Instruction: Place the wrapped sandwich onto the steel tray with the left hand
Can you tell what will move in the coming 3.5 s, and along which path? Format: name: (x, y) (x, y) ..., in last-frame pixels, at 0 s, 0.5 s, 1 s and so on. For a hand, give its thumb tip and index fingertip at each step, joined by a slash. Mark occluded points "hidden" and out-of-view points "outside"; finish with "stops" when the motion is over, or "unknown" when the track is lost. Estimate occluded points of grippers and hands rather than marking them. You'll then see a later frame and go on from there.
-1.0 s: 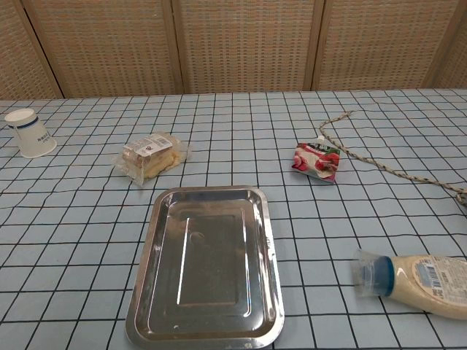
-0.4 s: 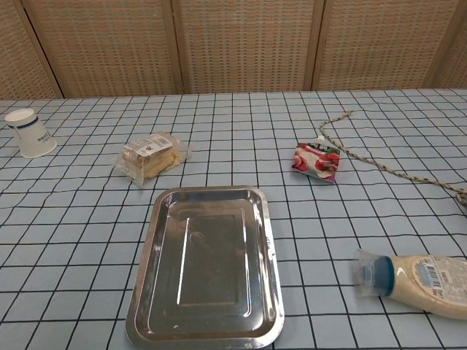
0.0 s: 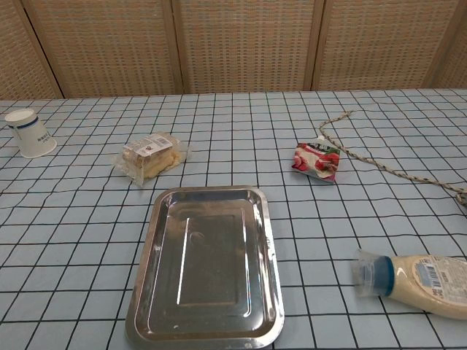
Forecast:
wrapped sandwich: (151, 157) (151, 157) (151, 157) (149, 155) (156, 153) (209, 184) (223, 235) (226, 246)
left robot hand: outside (58, 151)/(102, 90) (105, 166)/(144, 117) (126, 170)/(160, 130) (142, 170)/(177, 132) (182, 201)/(235, 149) (192, 231)/(254, 165) (132, 183)/(183, 101)

